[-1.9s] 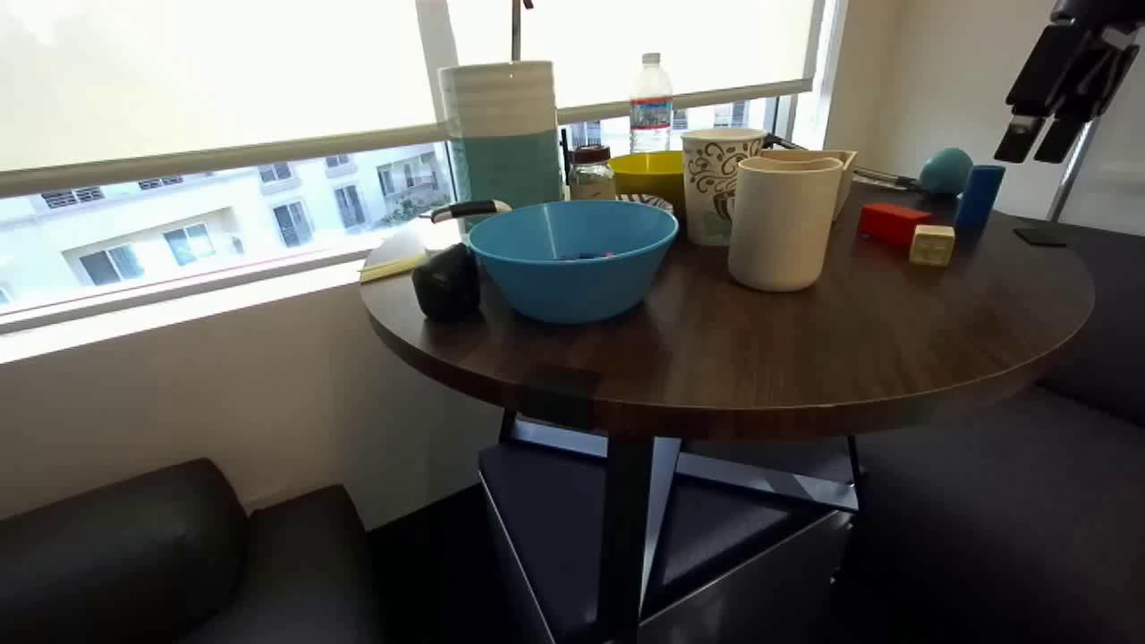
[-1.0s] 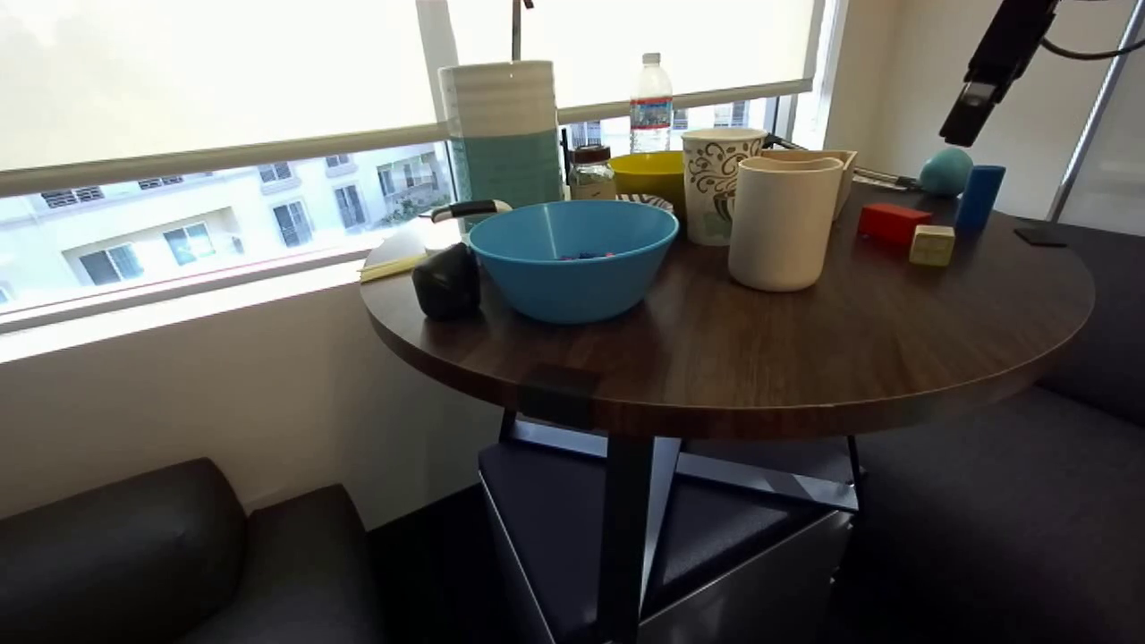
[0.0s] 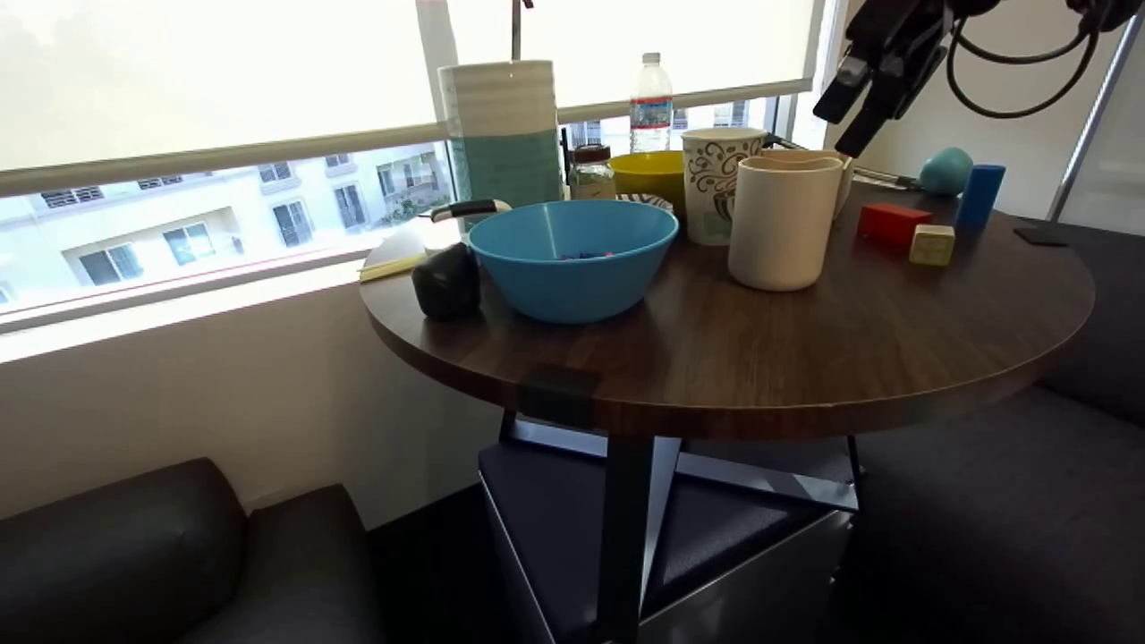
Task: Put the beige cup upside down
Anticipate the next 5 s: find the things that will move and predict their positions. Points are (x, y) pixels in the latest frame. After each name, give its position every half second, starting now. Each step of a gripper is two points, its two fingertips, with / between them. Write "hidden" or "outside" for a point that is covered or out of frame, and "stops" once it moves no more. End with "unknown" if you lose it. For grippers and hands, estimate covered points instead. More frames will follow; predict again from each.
beige cup: (784, 224) (784, 223) (796, 218) (816, 222) (834, 218) (832, 195) (831, 207) (834, 213) stops
gripper: (845, 154)/(826, 124) (849, 182)/(809, 157) (867, 208)/(826, 194) (898, 218)/(840, 200) (881, 229)/(846, 215) (851, 218)/(848, 215) (855, 235)/(852, 232) (852, 252)/(839, 238) (875, 257)/(838, 224) (901, 252)/(851, 224) (901, 233)/(853, 206)

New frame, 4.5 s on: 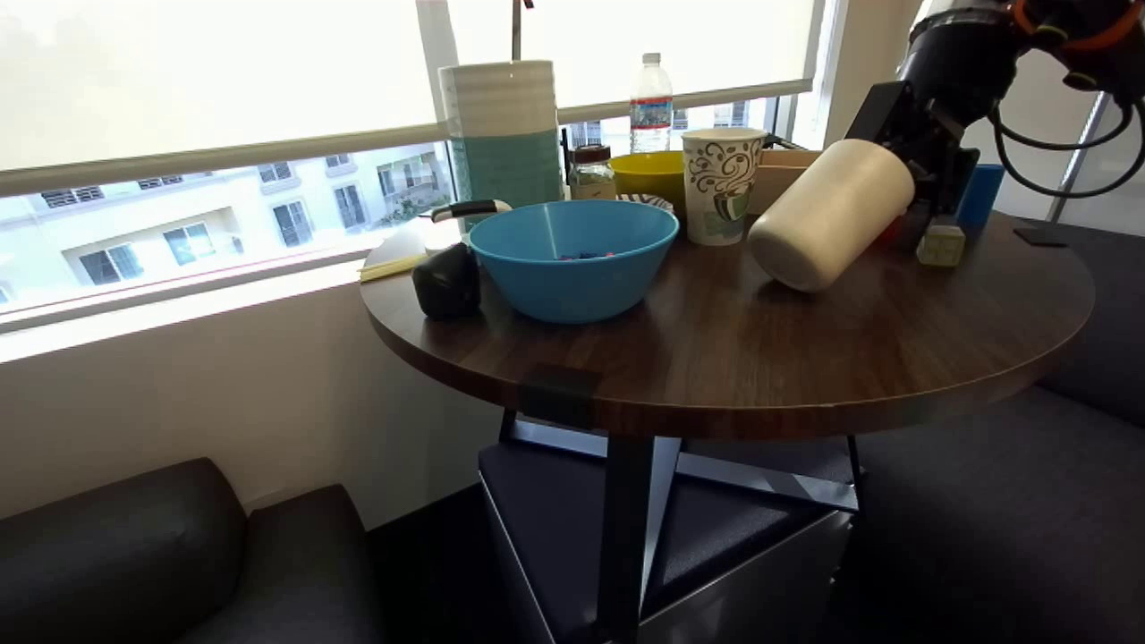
beige cup: (832, 215) (834, 219) (837, 223) (839, 228) (838, 234) (838, 241) (837, 247) (837, 247) (837, 247) (836, 247) (819, 254)
yellow wooden cube: (941, 245) (942, 246) (943, 246) (945, 247) (957, 251) (969, 256) (979, 259) stops
gripper: (901, 252)/(851, 224) (902, 232)/(853, 205) (918, 224)/(857, 202) (950, 229)/(876, 217) (984, 239)/(902, 230) (986, 215)/(921, 214) (946, 181)/(923, 183) (905, 184)/(932, 197) (837, 170)/(886, 196) (844, 193)/(904, 219) (821, 203)/(898, 233)

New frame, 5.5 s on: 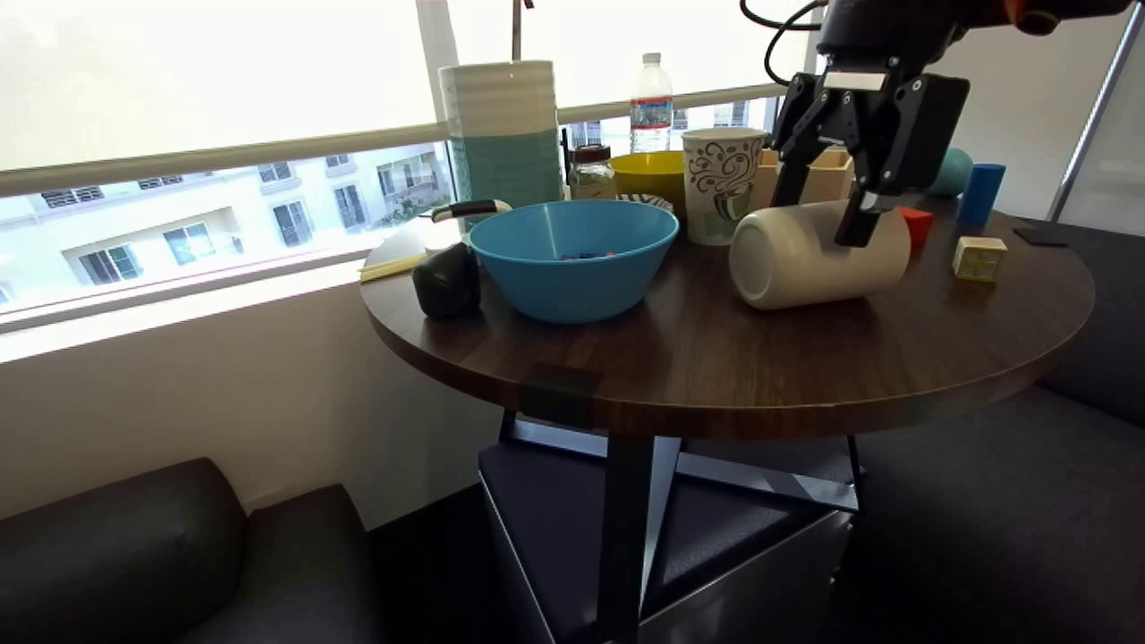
beige cup: (819, 254) (819, 254) (819, 256) (811, 251) (796, 215) (771, 174) (758, 176) (753, 191) (748, 206) (750, 212) (753, 220)
gripper: (784, 211)/(846, 244) (762, 232)/(821, 264) (754, 239)/(815, 265) (749, 237)/(798, 256) (738, 202)/(783, 211) (725, 152)/(761, 149) (724, 155)/(751, 149) (721, 171)/(747, 162) (715, 185)/(742, 174) (715, 192)/(743, 180) (715, 196)/(748, 184)

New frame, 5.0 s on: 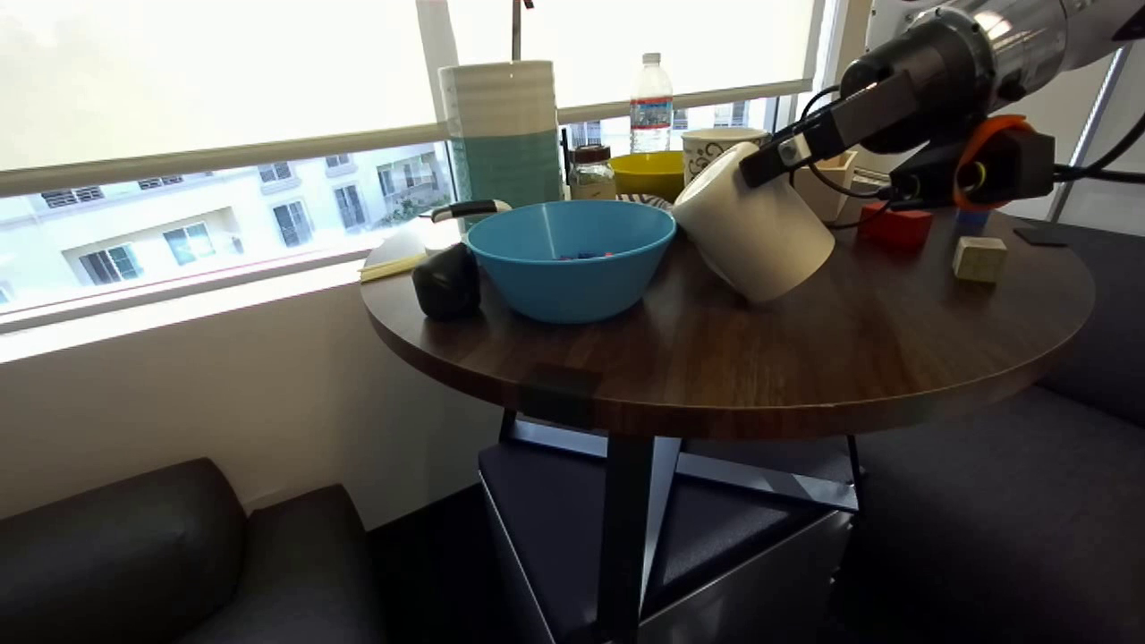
beige cup: (753, 220) (759, 207) (764, 193) (766, 210) (768, 221) (771, 220) (773, 219) (781, 224) (789, 232) stops
gripper: (715, 196)/(748, 184) (715, 194)/(745, 185) (729, 167)/(767, 151) (731, 193)/(779, 171) (730, 198)/(779, 177) (733, 197)/(781, 175) (735, 196)/(782, 174) (740, 194)/(793, 170) (744, 193)/(796, 176) (763, 129)/(812, 129) (810, 64)/(857, 51)

